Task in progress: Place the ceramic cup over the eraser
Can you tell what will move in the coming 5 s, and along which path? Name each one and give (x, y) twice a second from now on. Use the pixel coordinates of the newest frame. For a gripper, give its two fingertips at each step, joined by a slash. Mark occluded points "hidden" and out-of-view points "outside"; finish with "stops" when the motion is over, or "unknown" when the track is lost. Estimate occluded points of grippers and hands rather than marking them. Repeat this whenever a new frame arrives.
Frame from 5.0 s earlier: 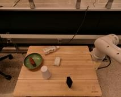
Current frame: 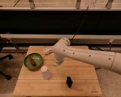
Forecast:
robot's right gripper: (59, 74)/(51, 58) (55, 74)/(48, 60) (53, 75)/(45, 61) (52, 75)/(44, 61) (52, 76)/(44, 62) (51, 76)/(43, 62) (51, 76)/(43, 63) (50, 77)/(42, 64) (49, 78)/(40, 65) (47, 78)/(39, 67) (44, 76)/(40, 70)

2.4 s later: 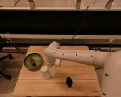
white ceramic cup: (46, 72) (46, 72) (46, 72) (46, 72) (46, 72) (46, 72) (47, 72) (50, 72) (52, 72) (54, 72) (57, 72)
robot's right gripper: (51, 76)/(43, 62) (51, 76)/(43, 63) (51, 77)/(43, 63) (49, 78)/(41, 65) (47, 78)/(39, 66) (45, 76)/(40, 70) (43, 73)/(42, 73) (47, 70)/(46, 69) (51, 66)/(50, 65) (54, 64)/(53, 63) (58, 64)/(57, 63)

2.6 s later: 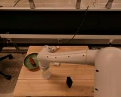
white ceramic cup: (46, 72) (48, 72) (50, 72) (53, 72) (55, 72) (57, 72) (60, 72) (62, 72) (64, 72) (67, 72) (69, 74)
robot's right gripper: (44, 76)/(40, 70) (43, 74)/(43, 73) (48, 69)/(47, 68) (52, 65)/(51, 65) (55, 64)/(54, 63) (58, 64)/(58, 63) (61, 66)/(61, 65) (63, 69)/(62, 68) (64, 71)/(63, 70) (66, 71)/(66, 70) (69, 72)/(69, 71)

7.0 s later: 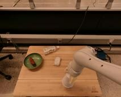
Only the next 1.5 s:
white ceramic cup: (68, 81) (67, 82) (67, 83) (66, 83)
robot's right gripper: (67, 79)/(66, 78) (66, 80)/(66, 79) (66, 83)/(64, 78) (68, 88)/(62, 74)

